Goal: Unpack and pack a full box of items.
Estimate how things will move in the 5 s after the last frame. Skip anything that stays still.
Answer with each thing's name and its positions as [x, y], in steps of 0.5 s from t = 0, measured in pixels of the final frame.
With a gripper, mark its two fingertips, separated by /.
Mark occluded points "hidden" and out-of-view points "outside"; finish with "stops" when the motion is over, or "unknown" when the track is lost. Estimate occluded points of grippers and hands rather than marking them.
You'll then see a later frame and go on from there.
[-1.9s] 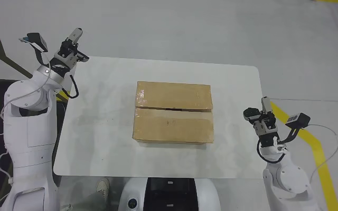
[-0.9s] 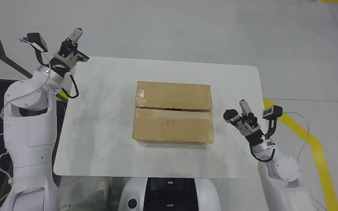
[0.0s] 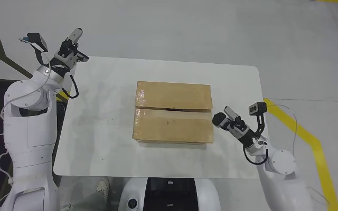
brown cardboard box: [173, 113] [173, 113] [172, 113] [171, 114] [171, 115] [169, 117] [167, 124] [167, 125] [168, 123] stops
robot's right gripper: [226, 107]/[214, 116] [228, 106]/[216, 114] [224, 105]/[214, 114] [222, 108]/[210, 115] [216, 126]/[204, 125] [212, 143]/[199, 135] [191, 168]/[184, 152] [174, 182]/[178, 162] [170, 176]/[183, 159] [175, 168]/[191, 154] [175, 169]/[190, 153]

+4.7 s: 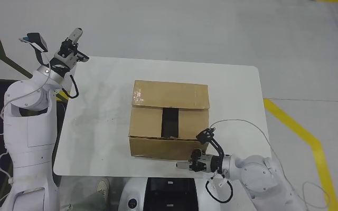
robot's left gripper: [85, 51]/[79, 29] [85, 51]/[79, 29] [85, 51]/[79, 29] [85, 51]/[79, 29] [85, 51]/[79, 29] [100, 59]/[90, 39] [115, 80]/[101, 72] [132, 104]/[117, 99] [143, 117]/[135, 113] [143, 117]/[140, 111] [143, 111]/[140, 101]
robot's right gripper: [176, 166]/[193, 153] [180, 169]/[191, 150] [214, 131]/[211, 128] [226, 123]/[220, 122] stops

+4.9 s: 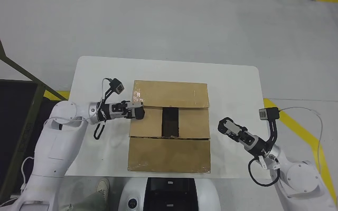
brown cardboard box: [170, 126] [170, 125] [170, 124] [170, 121] [170, 118] [170, 116] [170, 119] [170, 121] [170, 117] [170, 114] [170, 114]
robot's left gripper: [143, 113]/[141, 103] [143, 102]/[137, 90] [147, 88]/[140, 75] [150, 74]/[146, 57] [147, 59]/[143, 36] [149, 61]/[147, 36] [146, 67]/[146, 43] [143, 71]/[145, 49] [138, 63]/[136, 39] [121, 50]/[115, 28] [98, 62]/[96, 49]

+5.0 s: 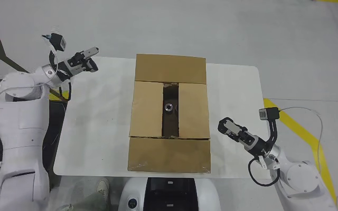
robot's left gripper: [98, 62]/[96, 49] [86, 65]/[81, 52] [86, 65]/[81, 52] [86, 65]/[81, 52] [86, 65]/[81, 52] [86, 65]/[81, 52] [86, 65]/[81, 52] [86, 65]/[81, 52] [86, 65]/[81, 52] [79, 55]/[68, 40] [84, 50]/[54, 32]
robot's right gripper: [226, 123]/[220, 122] [226, 123]/[220, 122] [226, 123]/[220, 122] [202, 128]/[202, 124] [162, 127]/[175, 127] [158, 122]/[172, 125] [155, 118]/[170, 123] [150, 117]/[161, 125] [152, 117]/[156, 121] [134, 121]/[139, 121] [112, 135]/[123, 130]

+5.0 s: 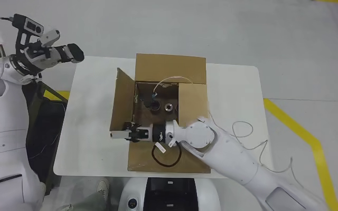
robot's left gripper: [84, 50]/[54, 32] [103, 69]/[77, 49] [109, 79]/[93, 56] [110, 78]/[96, 57] [112, 70]/[89, 51] [112, 73]/[91, 53] [116, 87]/[108, 65] [114, 94]/[112, 73] [119, 99]/[122, 80] [114, 86]/[111, 67] [123, 84]/[121, 69]
robot's right gripper: [112, 135]/[123, 130] [104, 137]/[118, 132] [115, 131]/[125, 127] [134, 125]/[140, 120] [131, 132]/[136, 127] [103, 140]/[115, 132] [110, 131]/[121, 127] [128, 123]/[135, 119] [150, 124]/[153, 119] [160, 128]/[160, 121] [169, 136]/[169, 127]

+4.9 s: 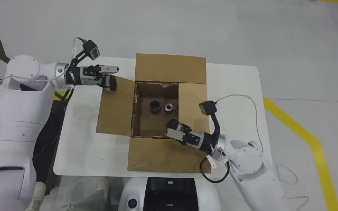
robot's left gripper: [119, 84]/[117, 68] [138, 87]/[143, 74] [139, 87]/[144, 74] [151, 89]/[157, 73] [169, 94]/[184, 80] [175, 99]/[192, 87] [180, 101]/[200, 94] [184, 97]/[199, 85] [189, 96]/[203, 81] [193, 95]/[205, 80] [191, 94]/[201, 78]
robot's right gripper: [167, 133]/[167, 125] [173, 143]/[174, 134] [173, 143]/[174, 135] [175, 147]/[176, 139] [179, 155]/[180, 146] [188, 161]/[186, 152] [186, 164]/[185, 156] [177, 171]/[176, 161] [180, 173]/[178, 162] [189, 145]/[186, 146] [200, 139]/[193, 136]

